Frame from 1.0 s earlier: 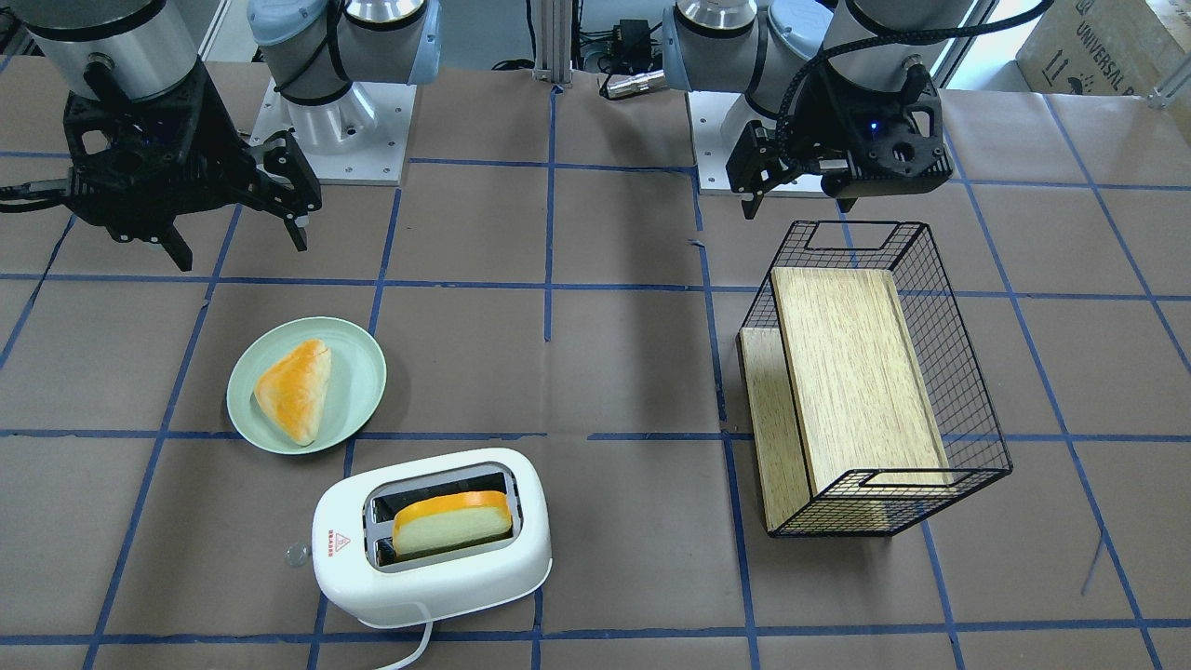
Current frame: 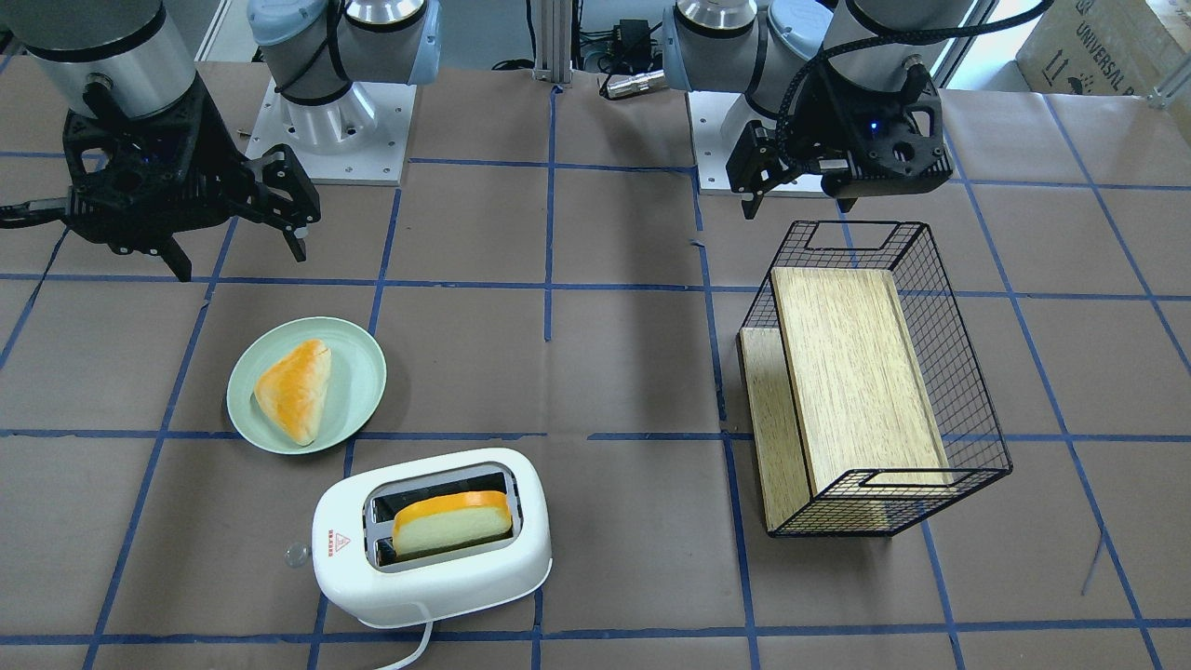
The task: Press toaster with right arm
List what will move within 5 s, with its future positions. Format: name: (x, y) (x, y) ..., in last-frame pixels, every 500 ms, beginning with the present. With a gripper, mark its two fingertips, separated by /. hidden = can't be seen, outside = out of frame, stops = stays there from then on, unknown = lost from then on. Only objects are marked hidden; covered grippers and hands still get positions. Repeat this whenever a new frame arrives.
robot's right gripper: (301, 260)/(196, 278) (277, 302)/(190, 319) (253, 404)/(249, 405) (262, 523)/(261, 524) (276, 556)/(275, 556) (292, 556)/(291, 556) (299, 558)/(298, 558) (303, 562)/(302, 562) (306, 562)/(306, 562) stops

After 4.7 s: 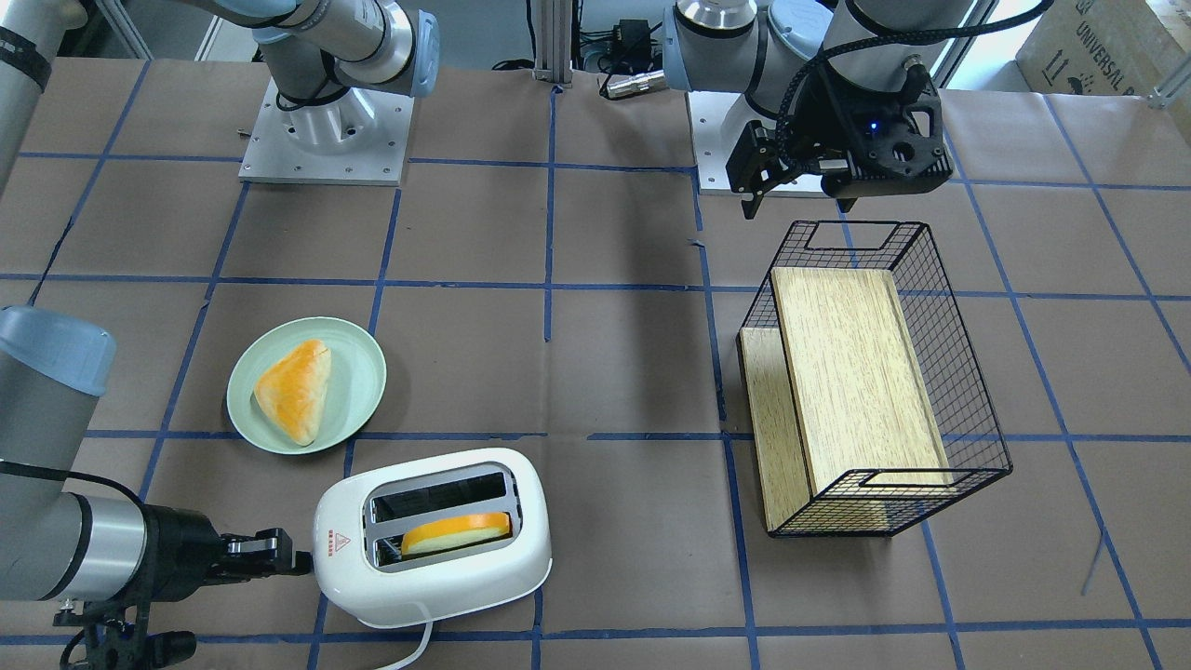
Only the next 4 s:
robot's right gripper: (310, 564)/(310, 564) (313, 566)/(312, 566) (304, 567)/(300, 568) (280, 527)/(207, 549) (302, 438)/(193, 467) (303, 310)/(198, 331) (297, 251)/(191, 268) (287, 251)/(181, 267) (301, 258)/(198, 273)

